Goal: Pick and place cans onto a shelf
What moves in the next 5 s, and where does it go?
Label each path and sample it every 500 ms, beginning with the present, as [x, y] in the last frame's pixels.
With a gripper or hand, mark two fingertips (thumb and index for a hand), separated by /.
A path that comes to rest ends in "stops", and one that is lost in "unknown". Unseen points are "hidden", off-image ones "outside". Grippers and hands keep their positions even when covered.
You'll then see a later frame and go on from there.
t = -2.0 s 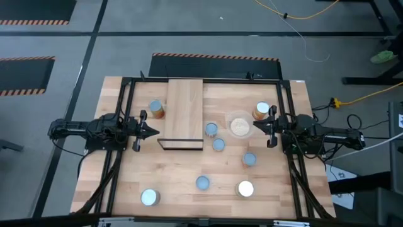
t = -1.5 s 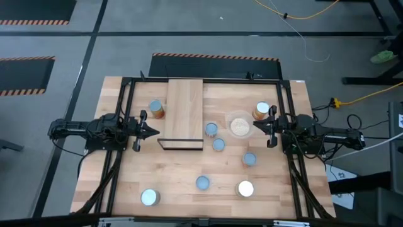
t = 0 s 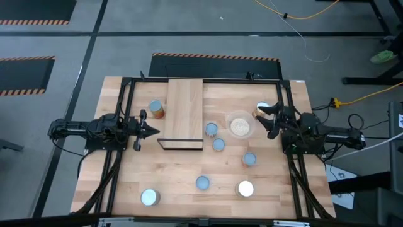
robot's right gripper: [256, 115]/[259, 107] [260, 100]/[267, 93] [255, 101]/[263, 96] [254, 105]/[262, 100] [251, 109]/[260, 104] [252, 111]/[260, 106] [255, 112]/[260, 109] [257, 111]/[259, 110] [257, 111]/[259, 110] [256, 111]/[257, 109] [254, 108]/[254, 108]

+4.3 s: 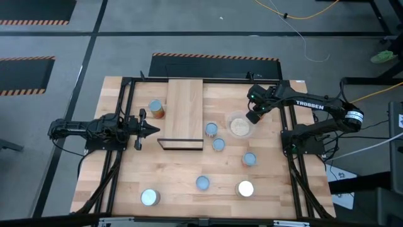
orange-labelled can: [260, 110] [257, 109] [247, 96] [225, 80] [204, 77] [197, 82] stops
hand on the right: outside outside outside outside [224, 224]/[220, 215] [223, 224]/[219, 215] [222, 224]/[218, 215] [221, 224]/[217, 213] [220, 223]/[216, 212] [219, 222]/[215, 211] [218, 222]/[213, 210]
robot's right gripper: [257, 111]/[258, 110] [256, 109]/[256, 109] [248, 98]/[248, 98] [228, 80]/[228, 80] [204, 77]/[204, 77] [200, 83]/[200, 83] [201, 85]/[201, 85] [200, 85]/[200, 85] [198, 84]/[198, 83] stops

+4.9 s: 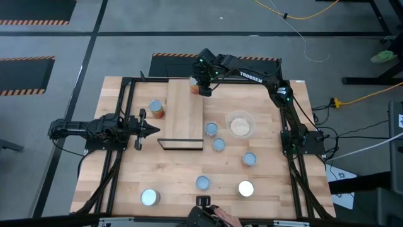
hand on the right: [219, 222]/[214, 209] [214, 223]/[210, 212] [212, 224]/[208, 213] [211, 224]/[208, 213] [211, 224]/[208, 213] [211, 224]/[208, 214] [211, 225]/[208, 215] [213, 225]/[210, 218] [214, 225]/[211, 218] [216, 224]/[211, 214] [218, 222]/[211, 211]
robot's right gripper: [197, 84]/[198, 81] [195, 84]/[195, 81] [190, 83]/[190, 80] [191, 82]/[192, 79] [190, 82]/[191, 79] [191, 83]/[192, 80] [191, 84]/[192, 82] [193, 84]/[193, 84] [192, 90]/[192, 90] stops

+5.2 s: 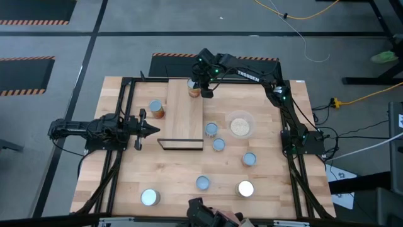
robot's left gripper: [160, 130]/[160, 130] [160, 130]/[160, 130] [160, 130]/[160, 130] [159, 129]/[159, 129] [157, 117]/[157, 118] [154, 109]/[155, 113] [157, 106]/[158, 110] [153, 107]/[154, 110] stops
robot's right gripper: [194, 88]/[194, 88] [194, 89]/[194, 88] [195, 90]/[194, 86] [208, 94]/[207, 90] [227, 105]/[224, 101] [237, 109]/[236, 105] [235, 109]/[235, 105] stops

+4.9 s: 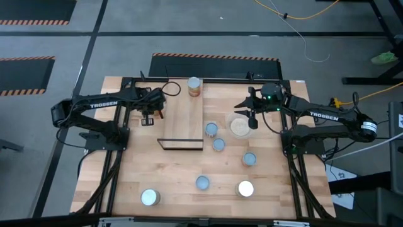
orange and green can: [157, 109] [156, 108] [159, 98] [167, 88] [175, 81] [177, 85] stops
robot's left gripper: [152, 109]/[152, 109] [152, 109]/[152, 109] [156, 100]/[156, 100] [165, 85]/[165, 85] [173, 83]/[173, 83] [176, 87]/[176, 87] stops

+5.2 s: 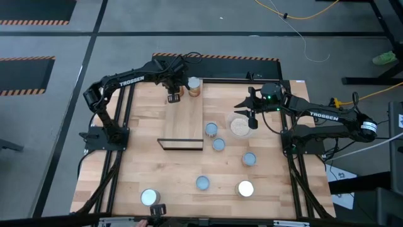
robot's left gripper: [177, 86]/[178, 90] [176, 82]/[177, 86] [172, 96]/[174, 100] [167, 137]/[170, 141] [164, 179]/[167, 181] [160, 203]/[164, 204] [154, 198]/[158, 199] [155, 197]/[159, 198] [156, 198]/[160, 199] [155, 197]/[157, 198] [157, 195]/[157, 195]

